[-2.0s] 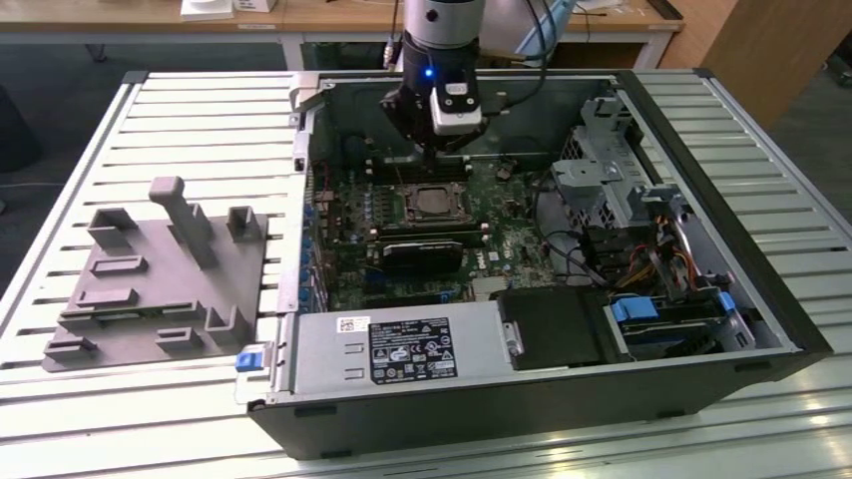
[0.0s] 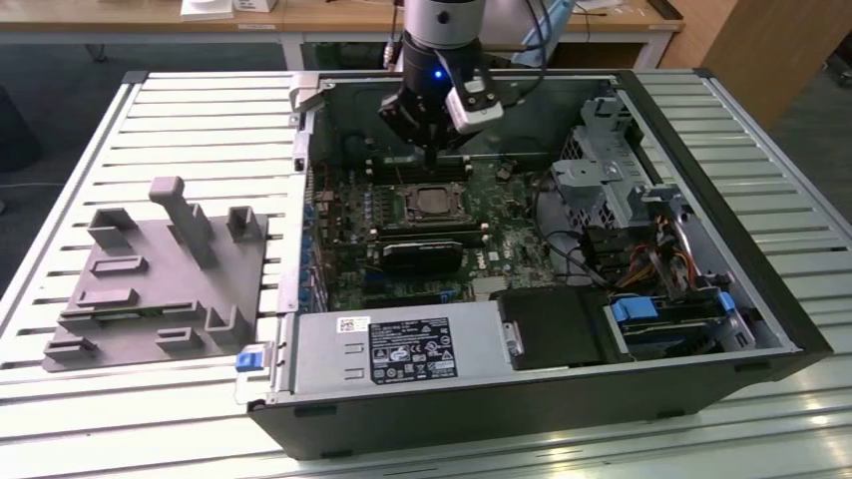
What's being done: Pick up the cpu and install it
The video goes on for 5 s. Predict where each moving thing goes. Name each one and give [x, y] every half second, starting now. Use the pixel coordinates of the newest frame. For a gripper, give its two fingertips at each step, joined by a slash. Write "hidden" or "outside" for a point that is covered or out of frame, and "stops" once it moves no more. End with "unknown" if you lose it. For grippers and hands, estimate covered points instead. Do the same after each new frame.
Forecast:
gripper: [429, 174]/[429, 174] [429, 174]/[429, 174] [429, 174]/[429, 174] [429, 174]/[429, 174] [429, 174]/[429, 174] [429, 175]/[428, 175] [423, 175]/[423, 175] [418, 176]/[417, 176] [414, 177]/[414, 177] [399, 179]/[399, 179] [390, 179]/[390, 179]

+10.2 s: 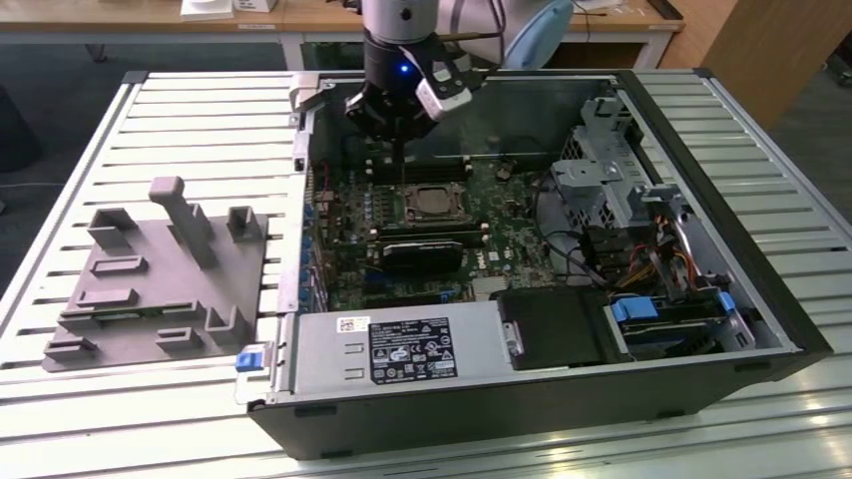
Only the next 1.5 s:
metal CPU socket lever: [403, 169] [420, 173] [426, 175] [426, 176]
gripper: [398, 166]/[398, 166] [408, 166]/[407, 166] [417, 166]/[417, 166] [420, 165]/[420, 165]

